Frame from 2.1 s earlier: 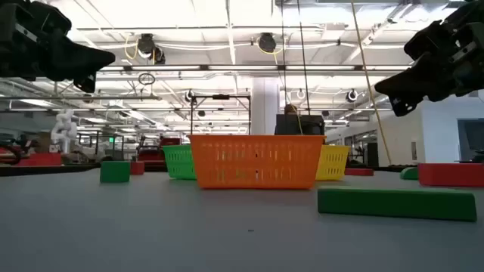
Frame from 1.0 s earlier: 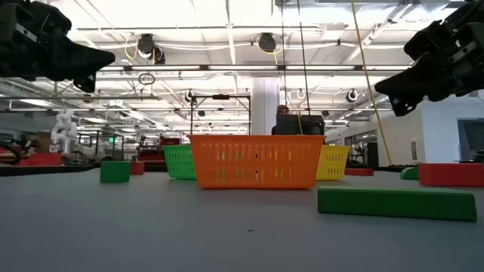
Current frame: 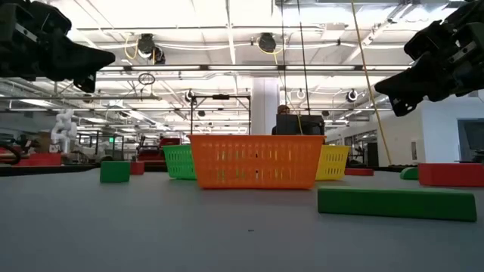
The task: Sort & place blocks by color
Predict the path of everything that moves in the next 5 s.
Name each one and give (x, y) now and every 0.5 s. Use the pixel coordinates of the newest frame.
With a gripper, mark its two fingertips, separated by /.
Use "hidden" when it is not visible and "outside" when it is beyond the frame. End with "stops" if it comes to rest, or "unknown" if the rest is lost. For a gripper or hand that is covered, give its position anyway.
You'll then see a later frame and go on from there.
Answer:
robot's left gripper: (114, 57)/(114, 57) (114, 57)/(114, 57) (114, 42)/(114, 42) (123, 60)/(120, 54) (127, 67)/(125, 53) (126, 95)/(136, 92) (126, 136)/(140, 138) (129, 148)/(143, 149) (133, 147)/(147, 148) stops
robot's right gripper: (383, 95)/(383, 95) (383, 95)/(383, 95) (383, 95)/(383, 95) (383, 95)/(383, 95) (383, 95)/(383, 95) (383, 95)/(383, 95) (383, 95)/(383, 95) (383, 94)/(383, 94) (383, 94)/(383, 94) (376, 69)/(376, 69) (371, 61)/(371, 61)

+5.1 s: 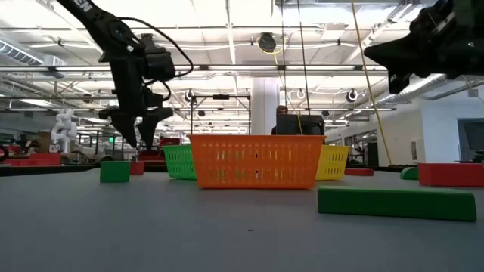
small red block: (136, 168) (136, 168) (136, 166) (165, 136) (230, 83) (273, 92) (287, 103) (290, 99) (271, 115) (246, 154) (234, 175)
robot's left gripper: (135, 148)/(149, 150) (128, 168)/(142, 171) (134, 171)/(141, 172) (156, 143)/(163, 143) (238, 79)/(243, 75) (279, 97)/(285, 93) (289, 104)/(295, 101) (291, 101)/(297, 95) (270, 110)/(278, 105) (259, 116)/(282, 107) (174, 86)/(186, 82)
robot's right gripper: (366, 60)/(366, 61) (358, 75)/(357, 85) (358, 75)/(357, 85) (356, 74)/(357, 84) (356, 64)/(357, 74) (355, 64)/(357, 74) (355, 67)/(357, 77) (355, 68)/(357, 78) (357, 53)/(360, 61) (359, 45)/(362, 52) (362, 41)/(367, 47)

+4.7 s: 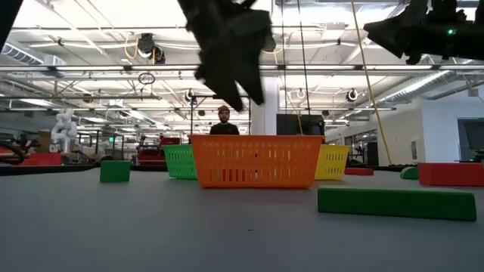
small green block: (115, 172) (115, 172) (115, 172) (115, 172) (116, 168) (127, 149) (169, 133) (195, 128) (197, 128) hidden hidden
robot's left gripper: (240, 107)/(257, 100) (142, 101)/(152, 98) (121, 144)/(116, 148) (129, 154)/(119, 158) (120, 176)/(110, 180) (128, 145)/(122, 145) (193, 112)/(195, 112) (195, 134)/(197, 135) (195, 134)/(198, 135) (188, 133)/(199, 131) (225, 39)/(236, 24)
robot's right gripper: (362, 37)/(366, 44) (360, 46)/(364, 53) (358, 54)/(362, 63) (357, 58)/(361, 66) (357, 60)/(361, 68) (356, 64)/(361, 71) (356, 63)/(361, 71) (356, 65)/(360, 72) (356, 64)/(360, 72) (356, 58)/(361, 65) (350, 65)/(353, 74)

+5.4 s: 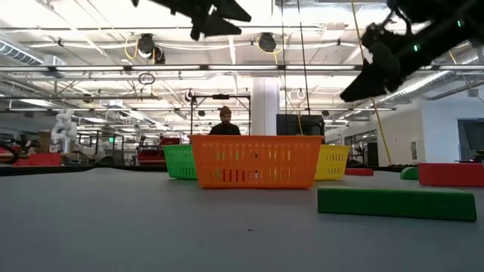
flat red block: (358, 172) (358, 172) (358, 172) (358, 172) (358, 172) (358, 172) (358, 172) (362, 172) (368, 172) (366, 172) (351, 156)
robot's left gripper: (241, 31)/(249, 19) (231, 39)/(236, 24) (198, 29)/(199, 15) (190, 30)/(190, 15) (189, 35)/(190, 21) (189, 40)/(190, 27) (189, 40)/(190, 27) (189, 42)/(190, 29) stops
robot's right gripper: (343, 92)/(347, 96) (379, 127)/(383, 125) (381, 141)/(390, 139) (354, 152)/(364, 151) (356, 165)/(366, 163) (358, 171)/(366, 169) (359, 170)/(360, 170) (358, 171)/(362, 169) (352, 153)/(363, 150) (367, 173)/(378, 171) (366, 171)/(372, 170)

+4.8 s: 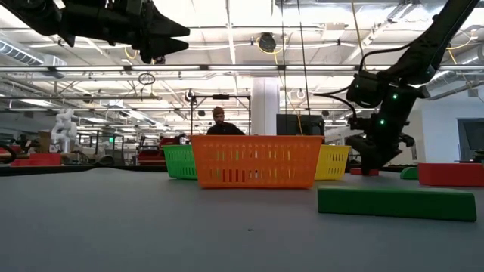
flat red block: (365, 172) (330, 134) (307, 125) (287, 124) (271, 130) (272, 164) (273, 178) stops
robot's left gripper: (189, 45)/(190, 33) (189, 42)/(190, 29) (188, 40)/(191, 26) (189, 38)/(191, 23) (190, 36)/(191, 19) (190, 42)/(191, 25) stops
robot's right gripper: (367, 172)/(375, 171) (341, 148)/(346, 149) (300, 67)/(301, 74) (279, 93)/(278, 101) (278, 100)/(280, 115) (306, 76)/(305, 95) (440, 58)/(414, 93) outside outside outside (378, 65)/(368, 72)

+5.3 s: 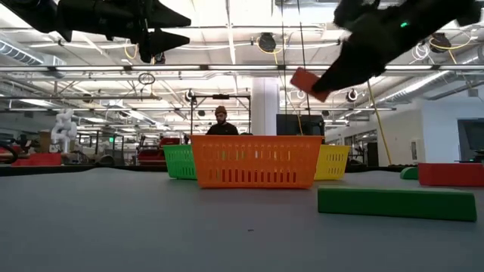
orange rectangular block: (311, 85) (292, 103) (292, 125) (293, 138) hidden hidden hidden hidden hidden hidden hidden
robot's right gripper: (316, 83)/(317, 87) (295, 111)/(299, 113) (296, 139)/(301, 141) (296, 139)/(301, 140) (284, 126)/(292, 130) (276, 111)/(284, 115) (350, 130)/(358, 129) (396, 141)/(405, 136) (418, 163)/(428, 157) (416, 175)/(429, 170) (418, 176)/(425, 173)

